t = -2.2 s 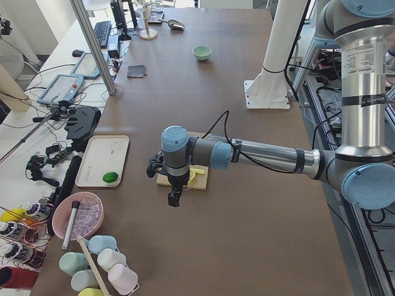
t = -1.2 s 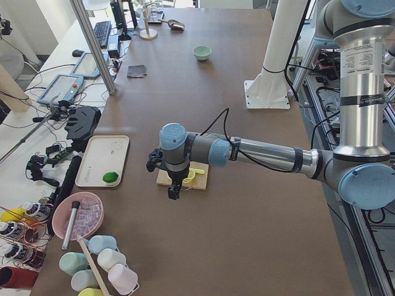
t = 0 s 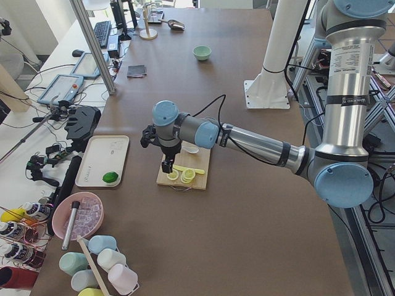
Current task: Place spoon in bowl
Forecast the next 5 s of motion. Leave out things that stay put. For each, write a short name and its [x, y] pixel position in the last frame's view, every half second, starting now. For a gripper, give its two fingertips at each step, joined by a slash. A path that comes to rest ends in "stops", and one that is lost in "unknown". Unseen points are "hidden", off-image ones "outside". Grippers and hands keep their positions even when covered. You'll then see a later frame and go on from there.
white spoon: [188, 149] [188, 149] [188, 149] [188, 149] [188, 149] [188, 149] [188, 149] [188, 148] [188, 147] [188, 146] [192, 130]
light green bowl: [202, 53] [202, 53] [202, 53] [202, 53] [202, 53] [202, 54] [201, 58] [203, 64] [208, 73] [213, 82] [214, 86]
left gripper: [166, 173]/[168, 170] [174, 152]/[176, 150] [177, 149]/[178, 147] [179, 148]/[180, 146] [180, 148]/[181, 145] [181, 149]/[181, 147] [181, 150]/[182, 148] [181, 150]/[182, 148] [181, 149]/[182, 146] [181, 147]/[182, 145] [186, 131]/[187, 129]
right gripper: outside [193, 17]/[193, 16] [196, 28]/[196, 26] [199, 40]/[200, 38] [203, 49]/[203, 48] [204, 50]/[204, 48] [202, 54]/[202, 52] [203, 59]/[203, 57] [208, 68]/[208, 66] [213, 77]/[213, 75] [212, 75]/[213, 73]

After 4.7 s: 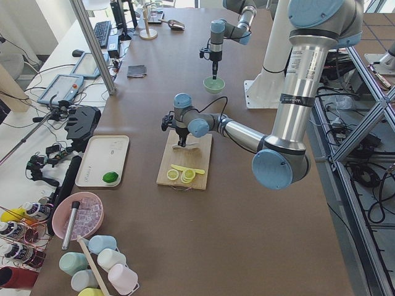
white spoon: [188, 146] [194, 122] [200, 99] [205, 91] [208, 89] stops
left gripper: [181, 147]/[182, 145] [188, 124]/[189, 122] [196, 101]/[196, 99] [203, 91]/[203, 89] [198, 99]/[199, 97] [179, 127]/[181, 125] [160, 155]/[162, 152] [159, 179]/[161, 176] [164, 200]/[167, 198] [159, 207]/[162, 205] [159, 208]/[161, 206]
right gripper: [214, 80]/[215, 78] [211, 73]/[212, 71] [209, 65]/[209, 64] [203, 56]/[203, 55] [199, 45]/[199, 44] [196, 32]/[197, 31] [194, 19]/[195, 18] [193, 14]/[194, 13] [193, 11]/[194, 10] stops

